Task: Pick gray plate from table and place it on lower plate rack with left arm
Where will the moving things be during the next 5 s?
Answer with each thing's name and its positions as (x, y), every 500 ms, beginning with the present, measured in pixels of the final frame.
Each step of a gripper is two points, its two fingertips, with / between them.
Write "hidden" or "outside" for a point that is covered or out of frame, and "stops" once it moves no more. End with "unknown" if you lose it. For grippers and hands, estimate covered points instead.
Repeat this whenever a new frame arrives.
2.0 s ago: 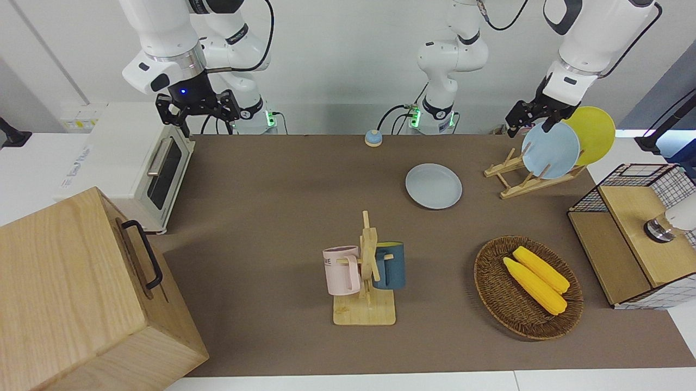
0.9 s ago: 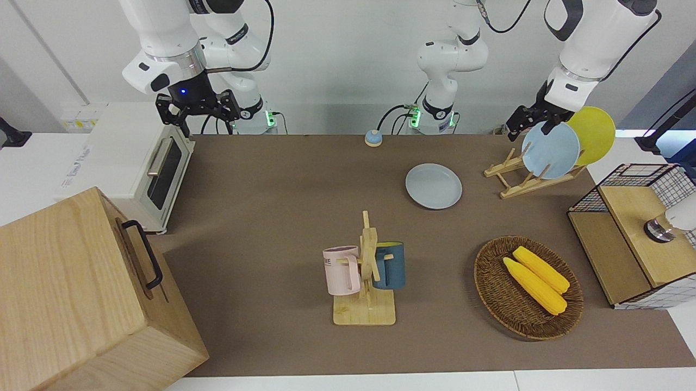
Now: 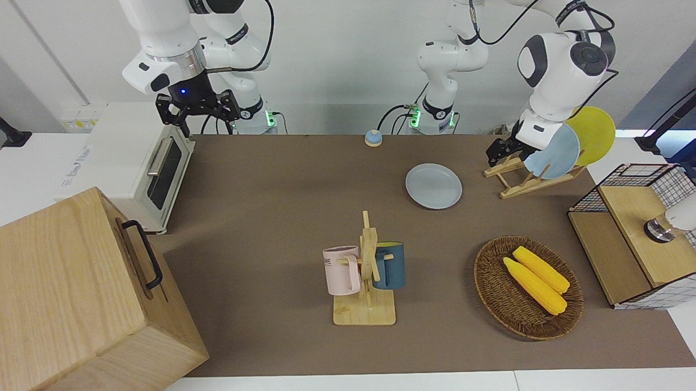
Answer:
gray plate: (434, 186) (434, 186) (434, 186) (434, 186) (434, 186) (434, 186) (435, 187) (441, 184) (456, 176) (477, 163) (500, 159)
robot's left gripper: (490, 166)/(518, 161) (472, 179)/(498, 173) (462, 182)/(487, 177) (457, 177)/(480, 171) (447, 176)/(469, 170) (443, 181)/(463, 176) (452, 181)/(453, 180) (457, 180)/(458, 180) (479, 169)/(481, 169) (509, 149)/(511, 148) (537, 132)/(538, 131)

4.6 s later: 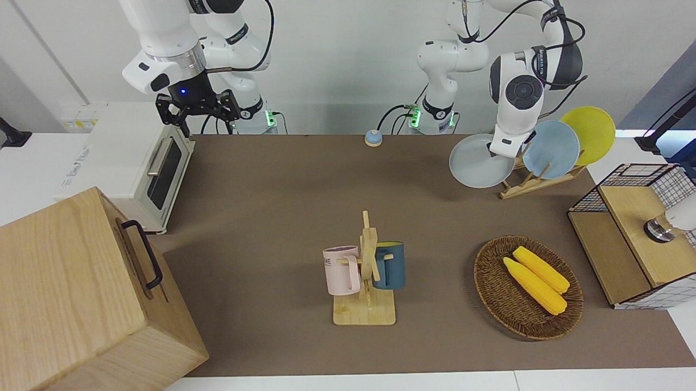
gray plate: (482, 161) (504, 158) (527, 155) (537, 155) (534, 155) (522, 160) (525, 157) (530, 153) (533, 150) (520, 157) (520, 157)
robot's left gripper: (515, 145)/(517, 144) (543, 128)/(545, 128) (556, 125)/(557, 124) (560, 127)/(560, 127) (551, 128)/(551, 128) (543, 132)/(543, 131) (542, 129)/(542, 129) (550, 121)/(551, 121) (545, 117)/(545, 117) (534, 127)/(535, 126) (531, 136)/(531, 135)

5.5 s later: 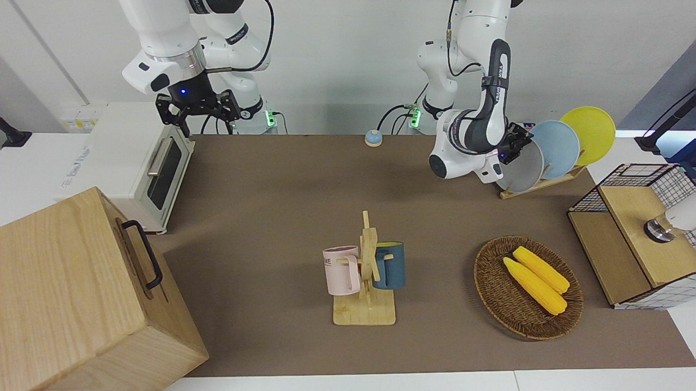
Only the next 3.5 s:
robot's left gripper: (528, 142)/(531, 133) (517, 154)/(529, 127) (503, 148)/(521, 121) (478, 159)/(499, 135) (477, 157)/(500, 135) (505, 146)/(534, 132) (508, 136)/(542, 131) (517, 131)/(549, 130)

